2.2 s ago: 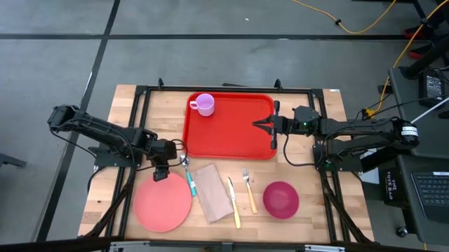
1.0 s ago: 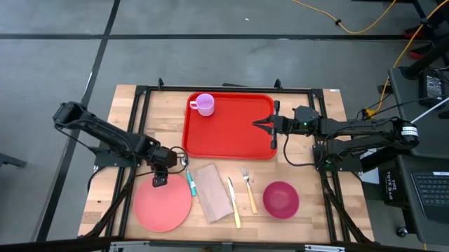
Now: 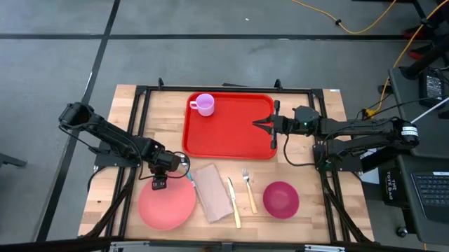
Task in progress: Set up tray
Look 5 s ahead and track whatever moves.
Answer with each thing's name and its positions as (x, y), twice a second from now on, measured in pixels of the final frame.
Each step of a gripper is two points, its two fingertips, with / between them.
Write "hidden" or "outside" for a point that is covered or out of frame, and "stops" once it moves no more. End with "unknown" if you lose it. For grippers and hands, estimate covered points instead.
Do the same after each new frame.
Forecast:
pink plate: (166, 201) (166, 201) (166, 202) (166, 202) (166, 202) (166, 202) (166, 203) (165, 206) (163, 210) (167, 210) (175, 203)
robot's left gripper: (164, 176)/(164, 182) (167, 177)/(166, 183) (167, 175)/(167, 181) (171, 171)/(170, 177) (170, 169)/(169, 175) (168, 171)/(168, 177) (167, 175)/(166, 180) (166, 176)/(165, 181) (163, 183)/(163, 183) (164, 183)/(164, 183) (167, 178)/(167, 178)

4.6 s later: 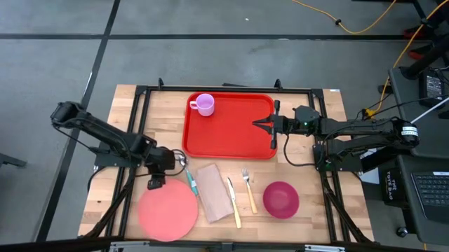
pink plate: (168, 210) (178, 200) (187, 191) (189, 188) (201, 170) (212, 152) (216, 142) (224, 141) (226, 138) (229, 134) (230, 130)
robot's left gripper: (165, 183)/(165, 183) (167, 176)/(167, 176) (172, 169)/(172, 169) (172, 170)/(172, 170) (179, 163)/(179, 163) (187, 142)/(187, 142) (190, 137)/(190, 137) (202, 136)/(202, 136) (211, 131)/(211, 131) (209, 127)/(209, 127) (208, 128)/(208, 128)

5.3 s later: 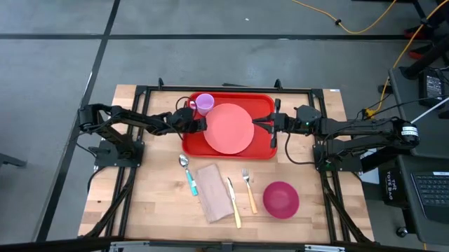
robot's left gripper: (206, 126)/(206, 126) (206, 126)/(207, 126) (205, 126)/(207, 126) (205, 125)/(208, 127) (207, 119)/(208, 123) (203, 127)/(203, 131) (207, 140)/(205, 143) (213, 139)/(211, 142) (214, 138)/(213, 141) (208, 134)/(208, 134) (202, 129)/(202, 129)
robot's right gripper: (252, 122)/(252, 121) (252, 122)/(252, 121) (252, 122)/(252, 121) (252, 121)/(252, 120) (252, 122)/(252, 120) (253, 127)/(253, 125) (253, 126)/(253, 125) (253, 126)/(253, 125) (253, 127)/(253, 125) (254, 129)/(254, 129) (253, 138)/(253, 138)

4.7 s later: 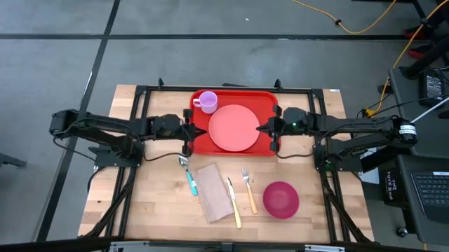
pink plate: (234, 128) (234, 128) (234, 128) (234, 128) (233, 127) (232, 127) (231, 127) (233, 125) (238, 119) (241, 116) (242, 116)
robot's left gripper: (207, 132)/(207, 132) (198, 130)/(198, 130) stops
robot's right gripper: (256, 130)/(256, 130) (255, 141)/(255, 140) (256, 143)/(255, 139) (257, 142)/(255, 137) (253, 142)/(251, 137) (252, 144)/(251, 139) (252, 143)/(251, 138) (253, 141)/(251, 136) (253, 136)/(253, 135) stops

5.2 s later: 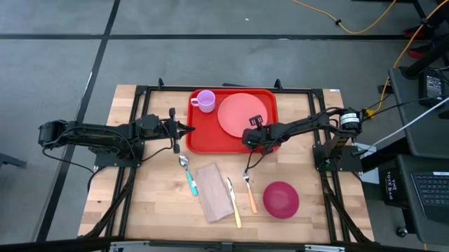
pink plate: (243, 115) (245, 113) (248, 112) (250, 111) (250, 111) (247, 113) (245, 115) (240, 119) (231, 126) (222, 133) (219, 133)
robot's right gripper: (257, 134)/(256, 133) (258, 132)/(258, 131) (261, 131)/(261, 130) (262, 131)/(262, 130) (262, 130)/(262, 130) (261, 130)/(261, 130) (260, 130)/(260, 130) (252, 139)/(252, 138) (244, 146)/(244, 146) stops

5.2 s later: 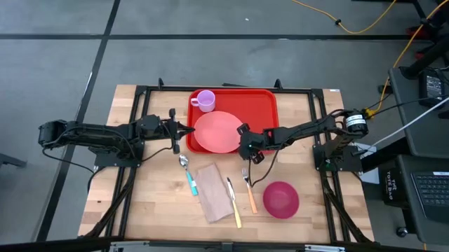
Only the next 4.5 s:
robot's right gripper: (240, 144)/(240, 144) (239, 141)/(239, 141) (240, 142)/(239, 141) (240, 142)/(239, 140) (239, 144)/(238, 141) (238, 145)/(237, 141) (240, 139)/(238, 135) (244, 145)/(244, 144) (252, 147)/(252, 146) (265, 153)/(265, 153)

